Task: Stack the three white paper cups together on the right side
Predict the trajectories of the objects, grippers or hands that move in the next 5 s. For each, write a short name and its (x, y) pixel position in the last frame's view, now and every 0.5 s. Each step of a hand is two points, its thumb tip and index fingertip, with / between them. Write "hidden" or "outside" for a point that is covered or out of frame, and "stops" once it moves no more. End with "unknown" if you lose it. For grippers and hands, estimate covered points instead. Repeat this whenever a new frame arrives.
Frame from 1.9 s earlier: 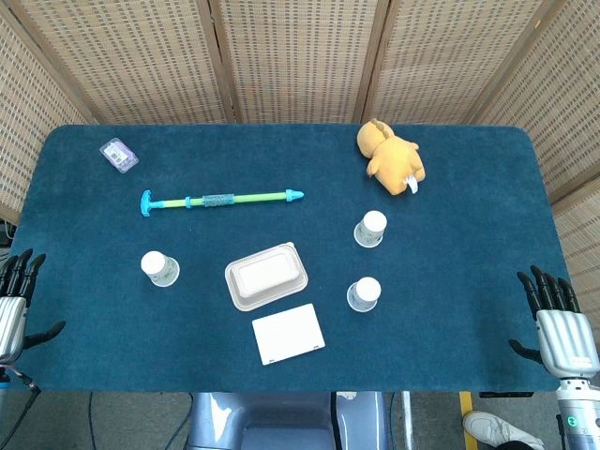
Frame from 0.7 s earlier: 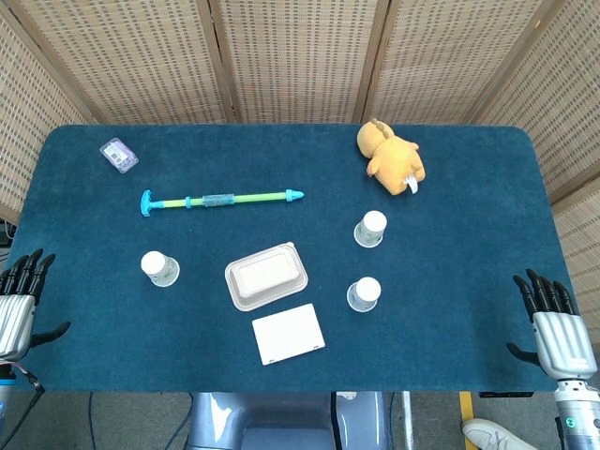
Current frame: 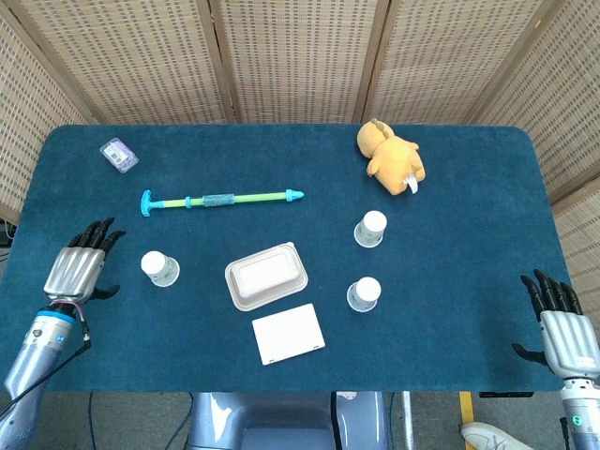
white paper cup: (160, 268) (160, 268) (160, 268) (162, 269) (176, 265) (229, 260) (261, 262) (264, 261) stops
left robot hand: (119, 287)/(125, 233) (143, 281)/(153, 235) (147, 280)/(154, 242) (149, 280)/(155, 246) (163, 277)/(169, 243) (216, 271)/(225, 235) (248, 272)/(260, 236) (256, 276)/(273, 230) (238, 266)/(251, 209) (152, 298)/(151, 240) (88, 325)/(78, 267)
right robot hand: (513, 344)/(521, 277) (519, 342)/(532, 274) (522, 341)/(537, 273) (522, 341)/(536, 273) (521, 341)/(536, 274) (526, 340)/(543, 272) (532, 337)/(552, 270) (531, 337)/(551, 270) (528, 337)/(547, 270) (503, 320)/(513, 259) (443, 290)/(440, 236)

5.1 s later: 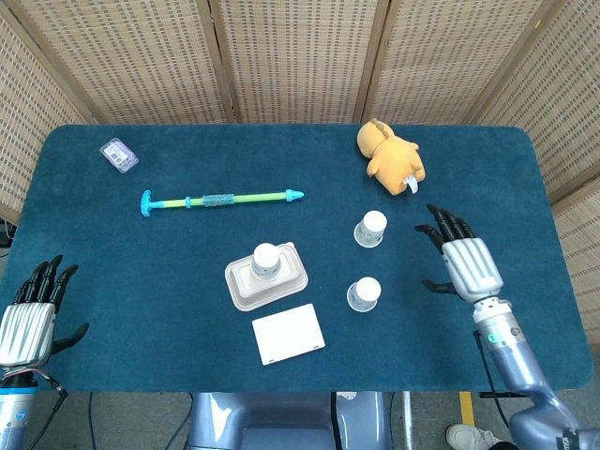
white paper cup: (265, 261) (265, 261) (265, 261) (263, 262) (263, 263) (263, 264) (265, 267) (292, 251) (339, 227) (368, 218) (373, 219)
right robot hand: (423, 281)/(415, 228) (344, 272)/(324, 220) (305, 278)/(285, 227) (286, 286)/(266, 241) (274, 284)/(254, 241) (270, 284)/(252, 244) (271, 283)/(256, 247) (298, 267)/(285, 231) (344, 244)/(336, 207) (371, 234)/(366, 198) (377, 232)/(374, 188)

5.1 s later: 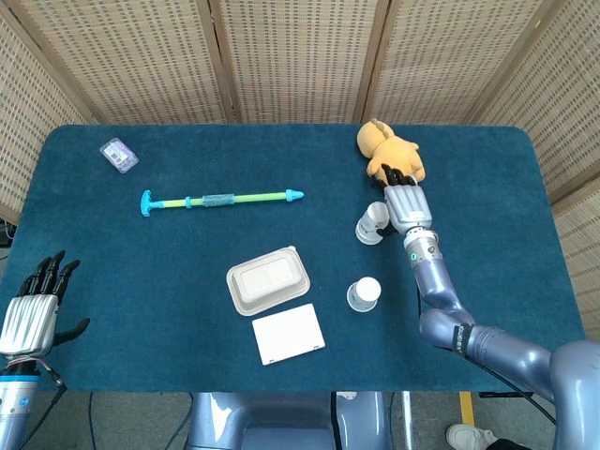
white paper cup: (364, 294) (364, 294) (364, 294) (364, 294) (364, 294) (362, 289) (360, 273) (367, 234) (372, 220) (379, 218) (375, 223)
right robot hand: (378, 232)/(375, 186) (376, 241)/(367, 191) (373, 272)/(359, 225) (369, 304)/(353, 260) (368, 309)/(355, 270) (367, 303)/(357, 270) (366, 287)/(358, 256) (371, 250)/(366, 218) (377, 234)/(373, 201) (391, 232)/(386, 187) (402, 252)/(392, 196)

